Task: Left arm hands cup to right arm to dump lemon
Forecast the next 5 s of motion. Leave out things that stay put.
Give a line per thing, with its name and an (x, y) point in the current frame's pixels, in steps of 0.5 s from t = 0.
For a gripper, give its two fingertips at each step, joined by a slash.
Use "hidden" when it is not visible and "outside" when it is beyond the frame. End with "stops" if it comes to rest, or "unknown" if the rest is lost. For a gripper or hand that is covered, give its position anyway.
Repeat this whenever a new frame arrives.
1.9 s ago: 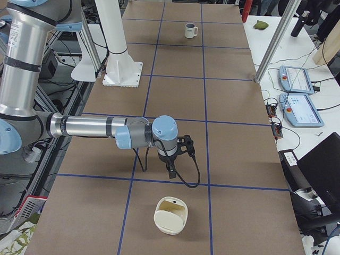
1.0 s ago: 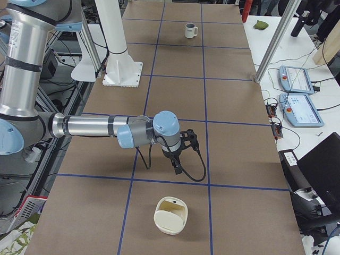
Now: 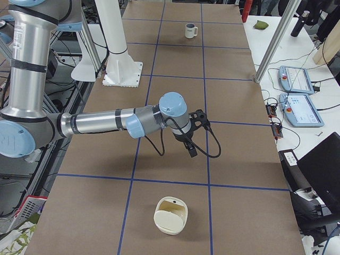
white mug: (191, 31) (191, 31) (191, 31) (191, 31) (191, 31) (191, 32) (192, 32) (194, 30) (196, 31) (199, 33) (201, 36)
robot's left gripper: outside (197, 2)/(195, 6) (196, 14)/(196, 19) (194, 21)/(194, 25) (193, 25)/(192, 28) (192, 27)/(192, 28) (192, 27)/(192, 27) (192, 25)/(192, 26) (198, 25)/(198, 25) (202, 27)/(202, 27) (201, 32)/(201, 32)
robot's right gripper: (185, 138)/(194, 153) (189, 130)/(196, 146) (189, 127)/(196, 143) (189, 127)/(196, 143) (189, 128)/(196, 143) (189, 128)/(196, 144) (189, 128)/(196, 143) (194, 119)/(204, 132) (200, 98)/(213, 107) (205, 77)/(216, 83) (201, 62)/(212, 66)

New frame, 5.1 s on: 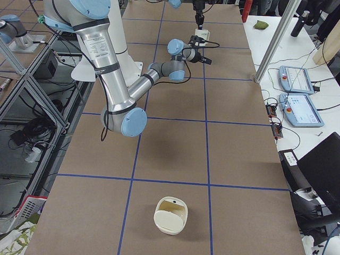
white mug: (201, 36) (202, 38) (203, 39) (202, 40) (201, 42) (200, 42) (199, 42) (198, 43) stops
robot's left gripper: (200, 32)/(201, 33) (199, 33)/(200, 33) (201, 35)/(201, 35) (200, 37)/(200, 37) (199, 37)/(199, 37) (198, 37)/(199, 37) (198, 38)/(198, 38) (197, 38)/(197, 38) (195, 39)/(195, 39) stops
robot's right gripper: (200, 61)/(211, 64) (195, 53)/(204, 57) (192, 49)/(201, 52) (190, 44)/(199, 47) stops

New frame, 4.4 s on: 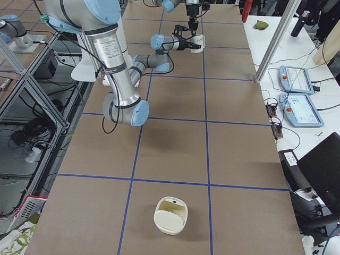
white mug: (197, 44) (197, 44) (196, 44) (196, 44) (196, 44) (196, 44) (196, 45) (202, 53) (207, 61) (211, 67) (210, 81)
robot's left gripper: (194, 39)/(194, 39) (193, 39)/(193, 39) (193, 39)/(193, 39) (192, 39)/(192, 39) (192, 39)/(192, 39) (191, 37)/(193, 38) (191, 31)/(194, 31) (197, 22)/(198, 23) (200, 15)/(199, 18) (200, 8)/(197, 12) (200, 4)/(196, 7)
robot's right gripper: (192, 44)/(201, 47) (191, 44)/(200, 46) (191, 44)/(201, 46) (191, 44)/(201, 46) (192, 44)/(200, 47) (192, 44)/(200, 47) (191, 45)/(200, 48) (195, 48)/(202, 54) (204, 60)/(210, 67) (208, 65)/(211, 74) (207, 76)/(211, 87)

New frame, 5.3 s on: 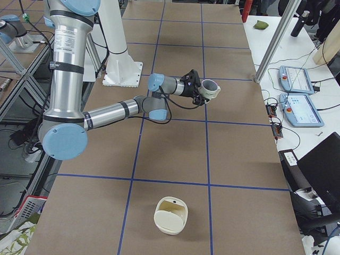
white mug: (209, 90) (208, 105) (194, 131) (183, 151) (178, 165) (173, 178) stops
yellow lemon slice: hidden hidden (184, 145) hidden hidden hidden hidden hidden (168, 212) stops
robot's right gripper: (205, 86)/(209, 99) (203, 102)/(208, 117) (197, 122)/(199, 139) (177, 149)/(176, 168) (171, 164)/(167, 181) (177, 169)/(172, 181) (185, 167)/(179, 174) (180, 170)/(176, 171) (176, 179)/(173, 174) (177, 181)/(174, 173) (176, 180)/(173, 169)

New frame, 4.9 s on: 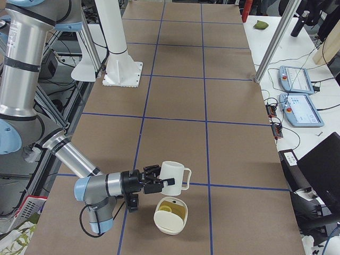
white mug: (173, 178) (173, 177) (175, 172) (177, 165) (179, 164) (181, 166) (181, 167) (182, 168) (205, 148) (231, 125) (232, 106)
robot's right gripper: (176, 180)/(173, 170) (176, 180)/(173, 169) (177, 173)/(174, 165) (180, 158)/(177, 162) (182, 155)/(180, 168) (182, 155)/(183, 175) (179, 162)/(184, 181) (180, 163)/(187, 179) (200, 147)/(209, 161) (224, 124)/(236, 135) (231, 102)/(241, 111)

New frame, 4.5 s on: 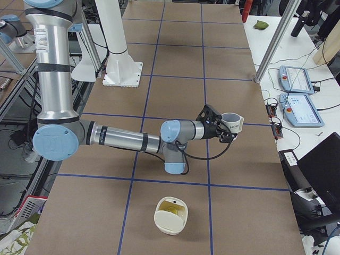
white mug: (231, 125) (232, 106) (232, 87) (226, 72) (224, 60) (225, 53) (225, 49) (224, 48) (223, 47) stops
robot's left gripper: outside outside (206, 1)/(201, 4) (207, 7)/(206, 9) (206, 17)/(209, 19) (210, 23)/(214, 25) (219, 31)/(224, 32) (220, 36)/(223, 37) (219, 38)/(221, 38) (218, 39)/(220, 40) (218, 40)/(219, 40)
robot's right gripper: (225, 124)/(236, 135) (231, 102)/(241, 111) (227, 85)/(236, 92) (221, 68)/(229, 74) (220, 59)/(226, 64) (222, 52)/(228, 57) (221, 48)/(227, 53) (220, 47)/(226, 52) stops

